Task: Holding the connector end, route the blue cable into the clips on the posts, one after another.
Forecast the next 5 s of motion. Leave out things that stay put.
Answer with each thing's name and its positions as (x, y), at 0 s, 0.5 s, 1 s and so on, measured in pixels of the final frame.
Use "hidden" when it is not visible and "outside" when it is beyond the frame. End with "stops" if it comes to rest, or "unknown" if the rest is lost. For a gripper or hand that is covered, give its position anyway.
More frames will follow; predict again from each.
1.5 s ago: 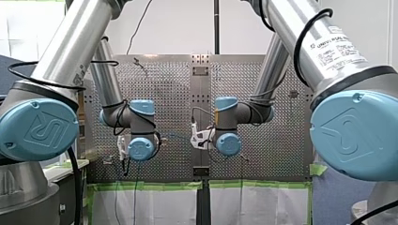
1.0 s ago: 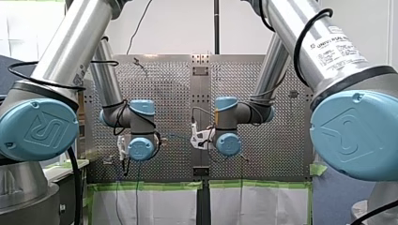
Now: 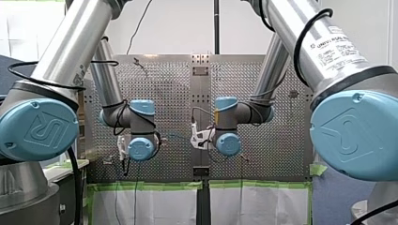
blue cable: (139, 163) (138, 163) (138, 164) (137, 164) (137, 164) (137, 162) (138, 159) (137, 152) (134, 142) (131, 132) (127, 128)
robot's left gripper: (157, 137) (157, 137) (156, 137) (156, 138) (156, 138) (156, 138) (159, 134) (156, 121) (155, 99) (148, 80) (141, 75)
robot's right gripper: (212, 133) (212, 133) (212, 134) (208, 150) (208, 151) (208, 151) (214, 140) (207, 124) (197, 95) (190, 86) (184, 75)

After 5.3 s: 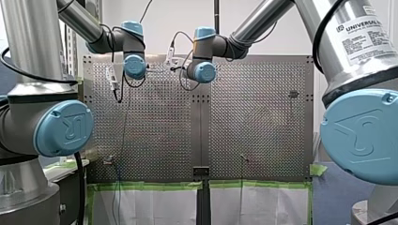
blue cable: (125, 126) (119, 125) (117, 123) (114, 122) (111, 122) (110, 123) (112, 125) (111, 127) (110, 127) (107, 126) (106, 126)
robot's left gripper: (140, 72) (136, 66) (133, 60) (130, 60) (128, 62) (127, 62) (127, 64) (126, 64) (126, 65) (126, 62) (126, 65)
robot's right gripper: (178, 68) (175, 74) (173, 63) (170, 54) (168, 59) (167, 56) (167, 65) (171, 67) (174, 67) (172, 62) (173, 66)

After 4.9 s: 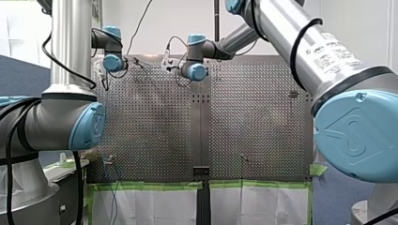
blue cable: (106, 126) (105, 126) (105, 126) (104, 126) (105, 126) (110, 126) (117, 127) (122, 127) stops
robot's left gripper: (125, 63) (125, 68) (127, 69) (127, 71) (124, 71) (125, 76) (124, 78) (126, 69) (127, 62) (130, 57) (131, 57)
robot's right gripper: (172, 66) (177, 63) (180, 66) (181, 67) stops

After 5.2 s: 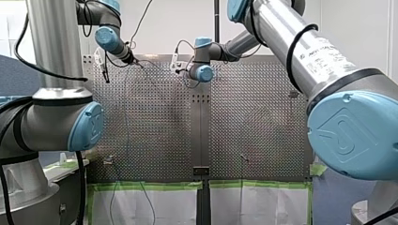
blue cable: (127, 124) (129, 125) (127, 125) (126, 124) (129, 125) (128, 126) (127, 126) (128, 126) (127, 124) (121, 121) (115, 113)
robot's left gripper: (131, 57) (132, 59) (140, 56) (150, 56) (148, 62) (150, 62) (148, 62) (148, 61) (150, 66) (159, 81) (170, 94)
robot's right gripper: (180, 69) (182, 70) (182, 70) (180, 68) (180, 69) (180, 69) (180, 69) (180, 69) (181, 72) (184, 83) (190, 93)

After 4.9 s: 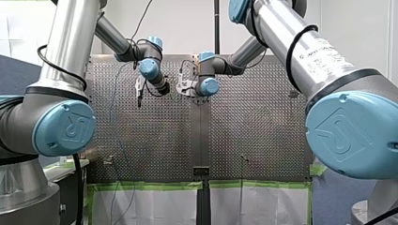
blue cable: (114, 114) (118, 109) (121, 106) (122, 104) (124, 103) (129, 105) (133, 107) (137, 108) (141, 109) (145, 110) (149, 110)
robot's left gripper: (168, 91) (175, 108) (177, 114) (185, 125) (189, 134) (202, 146) (212, 155) (214, 155) (217, 162) (222, 175) (225, 177)
robot's right gripper: (189, 92) (195, 102) (203, 113) (207, 127) (215, 138) (226, 145) (238, 153) (249, 170) (258, 168) (259, 168) (263, 168)

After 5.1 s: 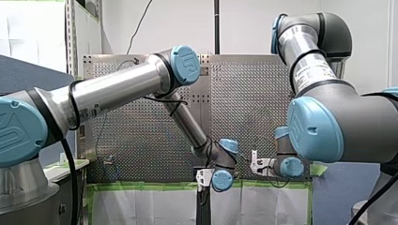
blue cable: (149, 110) (152, 110) (153, 110) (155, 110) (156, 110) stops
robot's left gripper: (226, 174) (233, 170) (238, 171) (240, 171) (242, 169) (242, 167) (246, 161) (240, 160) stops
robot's right gripper: (265, 168) (265, 167) (267, 166) (271, 163) (275, 162) (276, 159) (278, 157) (276, 155) stops

